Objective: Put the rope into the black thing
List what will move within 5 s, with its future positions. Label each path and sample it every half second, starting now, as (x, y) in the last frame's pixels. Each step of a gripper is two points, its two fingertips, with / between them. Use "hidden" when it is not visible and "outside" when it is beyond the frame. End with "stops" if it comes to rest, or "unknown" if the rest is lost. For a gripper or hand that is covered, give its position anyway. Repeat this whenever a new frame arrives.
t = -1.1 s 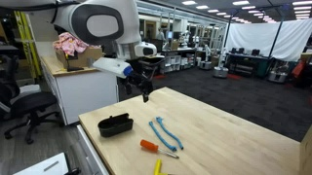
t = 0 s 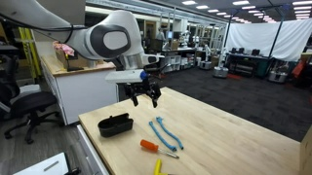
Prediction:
blue rope piece: (161, 138) (161, 138) (161, 138) (161, 138) (161, 138) (162, 138) (162, 138) (163, 137) (166, 136) (169, 132) (167, 130)
gripper: (155, 106)/(137, 105) (161, 108)/(143, 111) (161, 115)/(145, 122) (163, 120)/(149, 129) (165, 125)/(152, 134) (166, 125)/(155, 134) (167, 126)/(156, 135) (169, 126)/(158, 135) (170, 126)/(162, 133) (167, 129)/(165, 131) (164, 127)/(163, 129)

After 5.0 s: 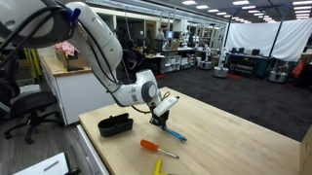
blue rope piece: (167, 130) (162, 125) (149, 118) (135, 114) (132, 113) (125, 109) (125, 100) (128, 101) (125, 106) (122, 111) (121, 114)
blue rope piece: (169, 130) (163, 125) (150, 119) (136, 115) (134, 114) (127, 110) (128, 101) (131, 101) (128, 106) (125, 111) (125, 114)
gripper: (164, 127)/(163, 129) (161, 123)/(160, 124) (150, 117)/(148, 117) (134, 111)/(132, 111) (134, 111)/(132, 111) (127, 106)/(125, 106) (129, 99)/(128, 98) (132, 99)/(131, 98) (130, 105)/(129, 104) (126, 109)/(125, 109) (124, 112)/(122, 111)

